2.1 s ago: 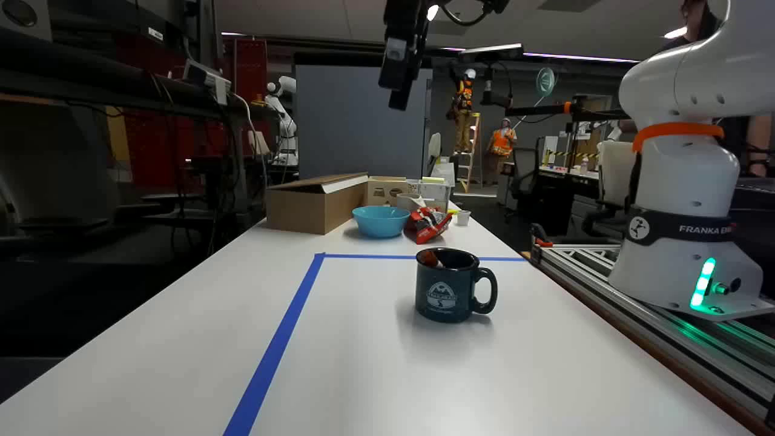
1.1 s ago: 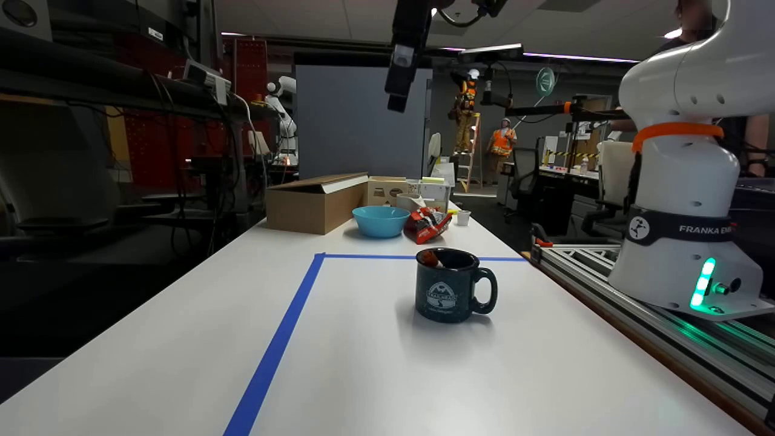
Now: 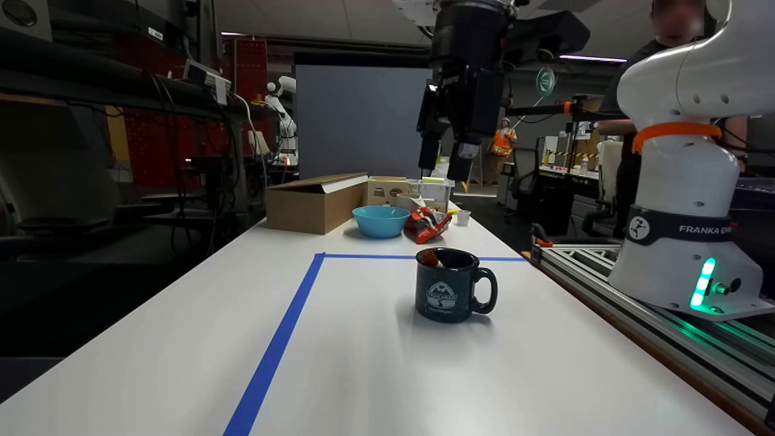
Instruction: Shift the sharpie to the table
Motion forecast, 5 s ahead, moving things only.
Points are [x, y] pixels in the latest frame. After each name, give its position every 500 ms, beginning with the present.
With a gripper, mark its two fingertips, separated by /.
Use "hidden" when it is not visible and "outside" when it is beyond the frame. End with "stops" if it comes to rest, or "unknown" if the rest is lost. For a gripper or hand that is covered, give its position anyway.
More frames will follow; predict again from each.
gripper: [426, 169]/[455, 181] [429, 181]/[456, 194] [420, 201]/[442, 217] [418, 228]/[438, 249] [422, 234]/[438, 255] [427, 237]/[438, 258] [432, 242]/[439, 261] [437, 248]/[441, 265] [435, 242]/[440, 263] [430, 241]/[438, 259] [428, 243]/[437, 258]

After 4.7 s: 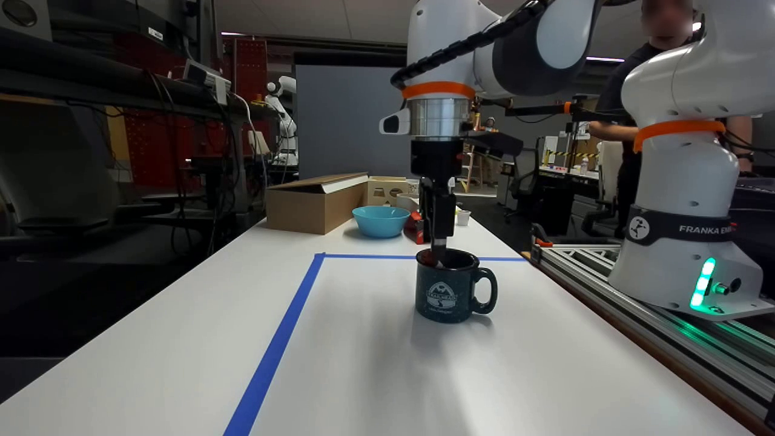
red Expo marker: [444, 281] [444, 281] [444, 281] [444, 281] [444, 281] [444, 281] [442, 280] [441, 269] [440, 257] [438, 246] [408, 241]
gripper: [429, 242]/[438, 258] [429, 244]/[438, 259] [431, 249]/[439, 261] [433, 253]/[437, 259] [432, 251]/[437, 260] [435, 256]/[438, 262] [434, 258]/[439, 266] [438, 266]/[440, 271] [433, 260]/[435, 264] [431, 230]/[432, 233] [424, 184]/[425, 186]

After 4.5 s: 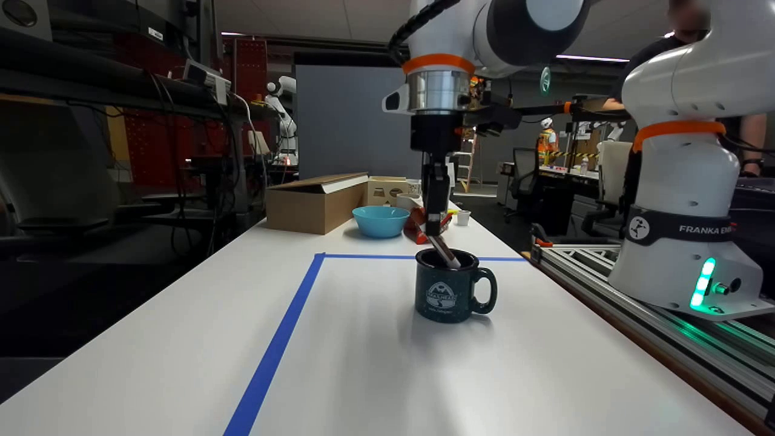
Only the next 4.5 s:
red Expo marker: [440, 246] [410, 241] [380, 236] [352, 234] [348, 267] [345, 301] [341, 330] stops
gripper: [431, 233]/[432, 236] [425, 186]/[426, 188] [386, 177]/[387, 179] [349, 225]/[348, 228] [335, 275]/[333, 280] [336, 312]/[335, 319] [334, 327]/[333, 335] [332, 315]/[327, 342] [336, 282]/[328, 313] [363, 245]/[360, 267]

